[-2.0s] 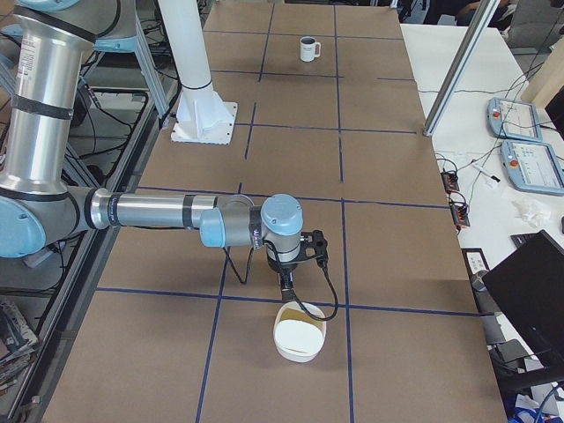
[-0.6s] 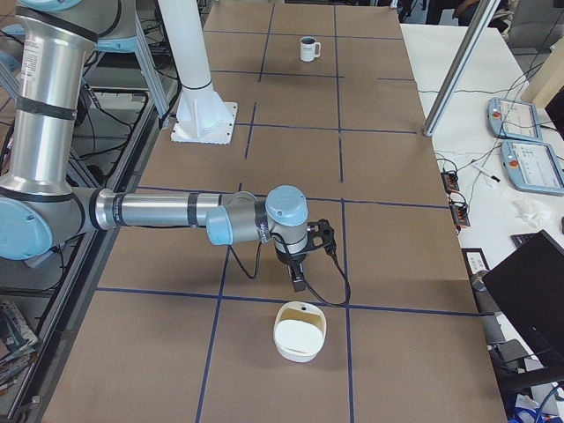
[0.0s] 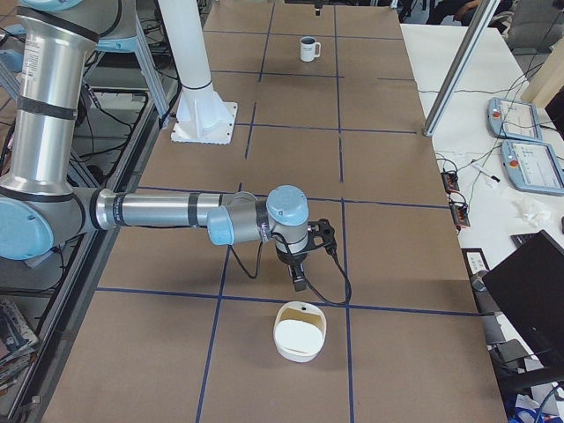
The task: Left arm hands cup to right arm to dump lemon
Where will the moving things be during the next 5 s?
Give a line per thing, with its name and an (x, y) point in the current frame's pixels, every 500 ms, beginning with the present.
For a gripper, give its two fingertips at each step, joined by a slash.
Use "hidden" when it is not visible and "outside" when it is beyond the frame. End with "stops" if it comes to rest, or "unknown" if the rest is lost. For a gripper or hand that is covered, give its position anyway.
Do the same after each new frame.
white mug: (308, 49) (308, 49) (308, 49) (309, 49) (309, 49) (309, 48) (317, 47) (323, 48) (325, 55) (328, 61) (331, 70)
robot's left gripper: (321, 10)/(318, 17) (317, 30)/(317, 37) (313, 35)/(312, 43) (311, 37)/(311, 44) (310, 44)/(310, 44) (311, 42)/(311, 42) (316, 38)/(315, 39) (326, 38)/(325, 38) (329, 44)/(329, 44) (330, 53)/(330, 53) (332, 62)/(332, 63)
robot's right gripper: (291, 257)/(298, 286) (291, 257)/(298, 286) (291, 257)/(298, 286) (290, 258)/(298, 286) (290, 258)/(298, 286) (291, 257)/(299, 286) (305, 244)/(315, 272) (318, 223)/(333, 246) (334, 185)/(354, 202) (337, 148)/(355, 161) (325, 114)/(342, 126)

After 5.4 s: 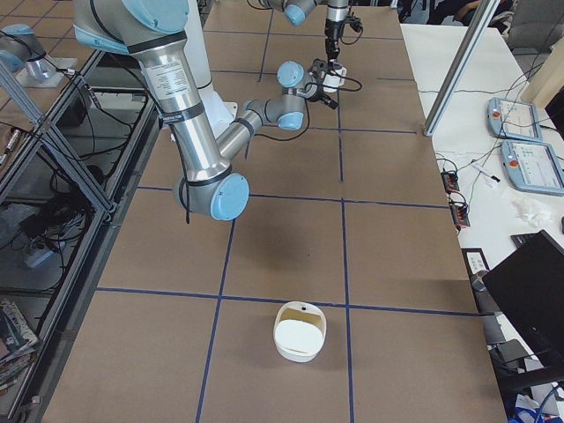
white mug: (333, 78) (329, 81) (325, 84) (322, 85) (320, 85) (317, 85) (318, 85) (319, 86) (322, 92) (329, 104) (344, 129)
robot's left gripper: (332, 69)/(332, 69) (330, 71)/(331, 72) (327, 73)/(327, 74) (322, 76)/(323, 76) (319, 76)/(320, 77) (318, 76)/(318, 76) (318, 75)/(318, 76) (319, 65)/(326, 69) (322, 50)/(329, 54) (327, 45)/(329, 51) (331, 35)/(329, 42)
robot's right gripper: (316, 92)/(332, 102) (311, 85)/(326, 95) (309, 85)/(324, 94) (309, 85)/(324, 94) (309, 86)/(324, 95) (309, 86)/(324, 95) (311, 85)/(324, 93) (311, 86)/(324, 94) (313, 87)/(326, 96) (322, 102)/(335, 111) (338, 125)/(348, 137)

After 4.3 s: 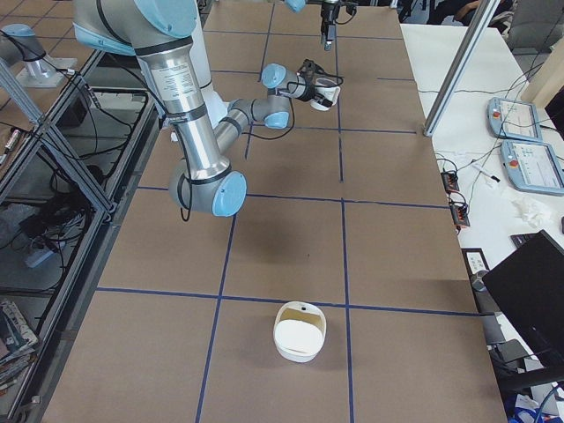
white mug: (324, 95) (339, 120) (338, 153) (328, 193) (320, 223) (316, 237) (313, 251) (310, 259) (309, 265) (309, 269) (310, 271)
yellow lemon slice: hidden hidden hidden hidden (318, 222) (314, 238) (311, 253) hidden hidden hidden (302, 316)
robot's left gripper: (325, 46)/(329, 52) (330, 39)/(329, 46) (331, 32)/(328, 40) (330, 32)/(328, 40) (330, 32)/(328, 40) (330, 31)/(328, 39) (330, 31)/(327, 38) (330, 30)/(327, 37) stops
robot's right gripper: (317, 95)/(330, 103) (334, 116)/(345, 127) (339, 145)/(348, 159) (325, 180)/(333, 199) (313, 228)/(319, 253) (312, 236)/(312, 264) (315, 235)/(311, 259) (316, 246)/(310, 264) (319, 254)/(311, 264) (324, 258)/(316, 260) (322, 263)/(315, 259)

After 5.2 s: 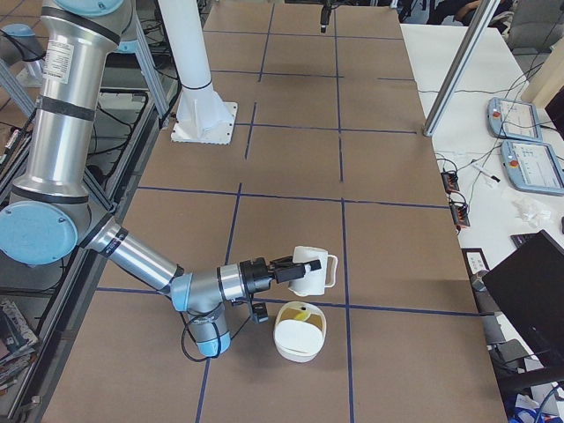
white mug: (310, 271) (308, 273) (307, 275) (305, 277) (301, 286) (297, 295) (292, 305) (300, 295) (322, 266) (349, 232) (362, 199)
yellow lemon slice: (302, 316) (300, 318) (298, 319) (295, 321) hidden hidden hidden (292, 323) stops
robot's right gripper: (321, 264)/(314, 258) (321, 265)/(314, 257) (320, 266)/(314, 257) (318, 269)/(311, 262) (309, 276)/(303, 279) (304, 281)/(299, 299) (301, 286)/(298, 315) (306, 283)/(305, 316) (325, 258)/(326, 290) (352, 221)/(355, 250) (357, 200)/(364, 222)

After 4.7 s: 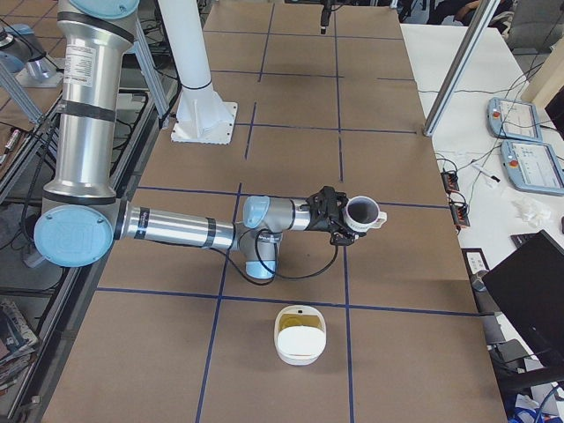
white mug: (362, 215) (361, 183) (360, 152) (351, 133) (341, 113) (334, 98) (332, 95) stops
robot's left gripper: (327, 28)/(325, 36) (327, 29)/(325, 36) (328, 29)/(326, 37) (329, 34)/(328, 41) (327, 45)/(330, 51) (329, 52)/(334, 58) (327, 61)/(334, 68) (329, 70)/(337, 78) (328, 74)/(335, 82) (325, 77)/(333, 86) (327, 84)/(329, 85)
robot's right gripper: (360, 208)/(365, 234) (355, 185)/(364, 204) (352, 152)/(364, 166) (343, 121)/(355, 130) (337, 104)/(347, 113) (329, 98)/(339, 107) (327, 95)/(337, 103) stops

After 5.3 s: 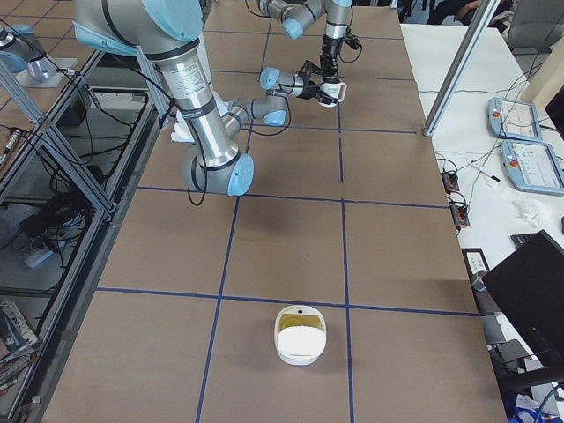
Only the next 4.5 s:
white mug: (331, 93) (331, 92) (331, 89) (332, 83) (334, 74) (332, 59) (330, 45) (323, 39) (312, 39) (312, 44)
robot's left gripper: (328, 84)/(329, 85) (328, 84)/(329, 84) (328, 83)/(328, 84) (331, 77)/(331, 77) (332, 64)/(333, 64) (339, 43)/(339, 43) (332, 32)/(332, 32) (319, 31)/(319, 32) (310, 33)/(310, 33) (311, 37)/(311, 37)
robot's right gripper: (327, 93)/(336, 101) (326, 94)/(336, 103) (324, 95)/(334, 104) (322, 97)/(333, 106) (323, 97)/(333, 106) (329, 99)/(339, 110) (342, 119)/(352, 132) (356, 132)/(365, 150) (356, 167)/(363, 188) (347, 192)/(355, 215)

